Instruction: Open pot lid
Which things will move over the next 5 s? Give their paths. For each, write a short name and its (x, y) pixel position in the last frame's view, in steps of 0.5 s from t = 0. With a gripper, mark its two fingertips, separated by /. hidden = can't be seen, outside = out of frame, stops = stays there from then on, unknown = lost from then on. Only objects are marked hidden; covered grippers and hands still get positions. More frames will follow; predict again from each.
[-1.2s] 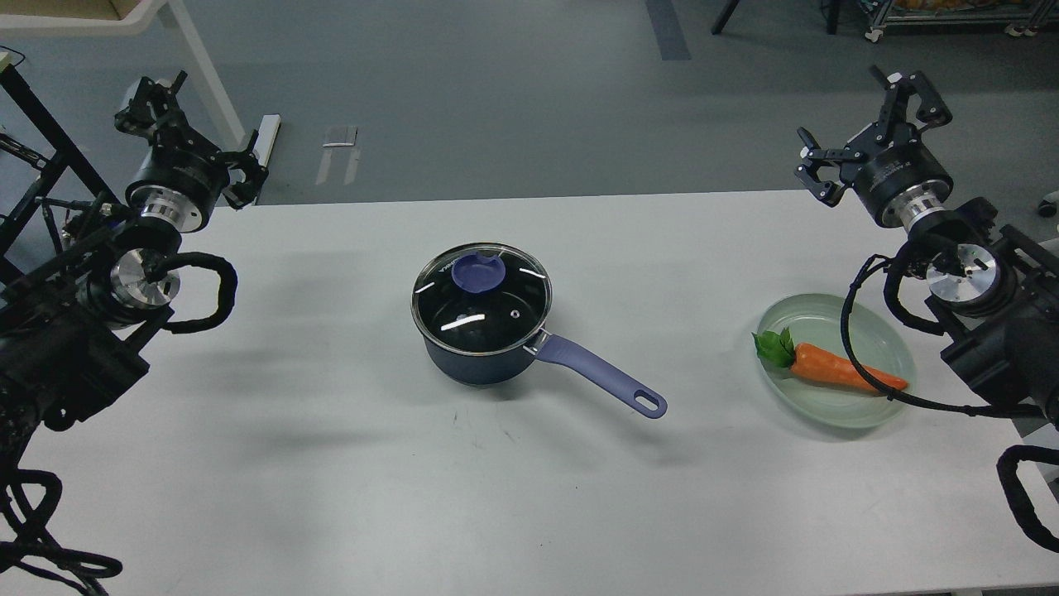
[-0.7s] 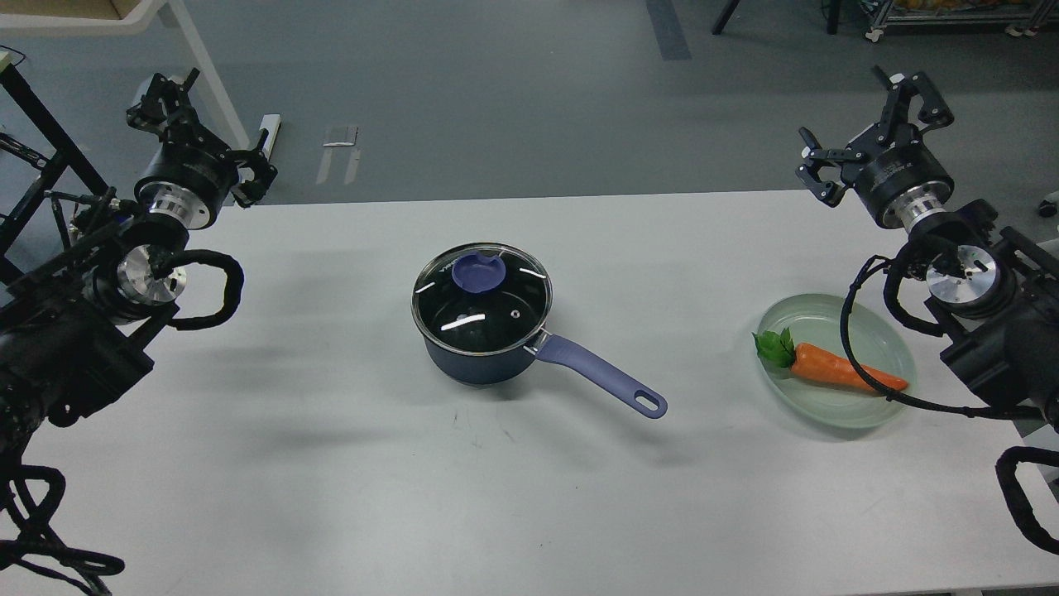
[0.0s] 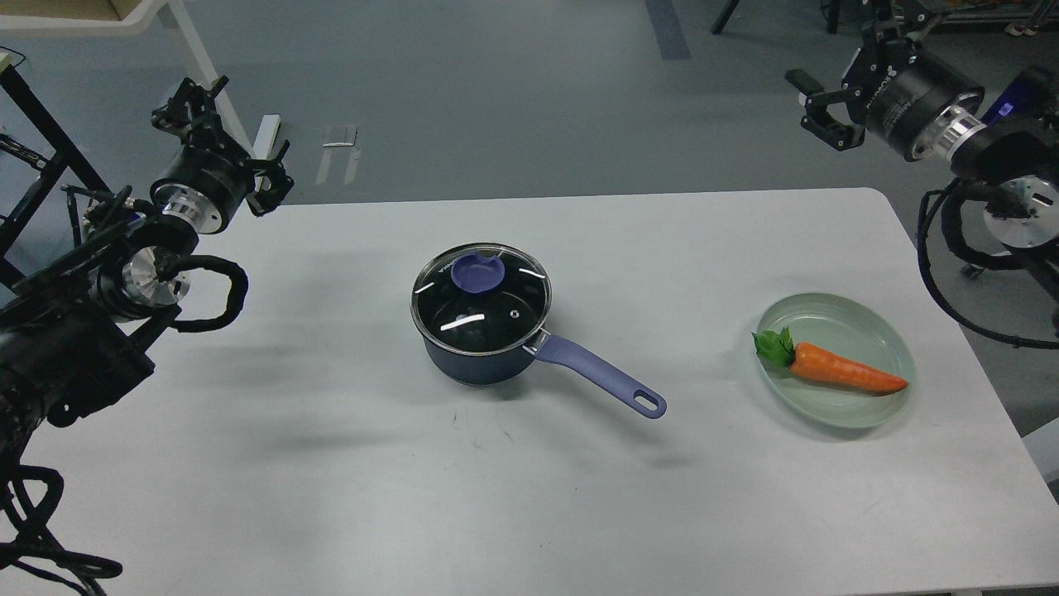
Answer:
robot's left gripper: (221, 80)/(279, 137) (291, 89)/(324, 155) (280, 76)/(313, 144) (277, 77)/(310, 144) (285, 82)/(317, 149) (288, 83)/(318, 150) (396, 84)/(392, 144) (551, 223)/(505, 202) (519, 252)/(475, 218) (515, 281)/(474, 244) (507, 274)/(489, 257)
robot's right gripper: outside/(798, 66) (638, 118)/(682, 150) (594, 346)/(640, 306) (589, 382)/(618, 348) (596, 391)/(621, 364) (600, 382)/(611, 370) stops

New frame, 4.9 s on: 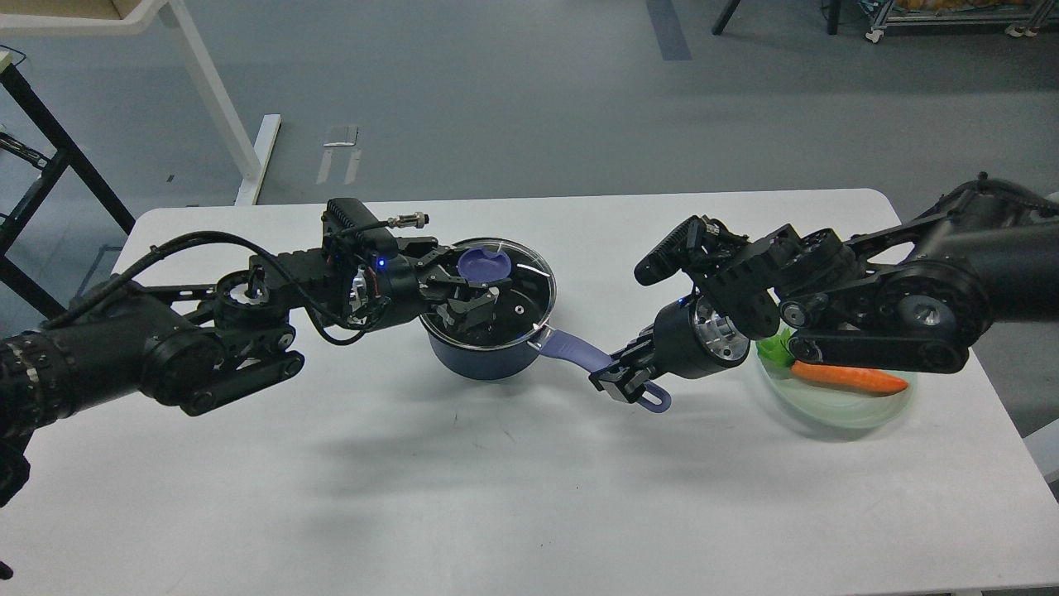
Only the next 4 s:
glass lid with blue knob: (487, 293) (426, 257) (282, 307) (228, 327) (235, 336) stops
robot's left gripper: (506, 278)/(486, 258) (426, 223)/(407, 208) (243, 301)/(221, 292) (246, 305)/(210, 290) (252, 323)/(201, 303) (204, 178)/(153, 196) (215, 82)/(199, 134) (262, 32)/(286, 97) (288, 69)/(337, 129)
robot's right gripper: (602, 376)/(610, 368) (607, 373)/(615, 365) (617, 370)/(625, 362) (616, 370)/(623, 363) (616, 370)/(624, 362) (603, 371)/(647, 333) (587, 189)/(636, 195) (727, 41)/(718, 111) (853, 51)/(786, 109)

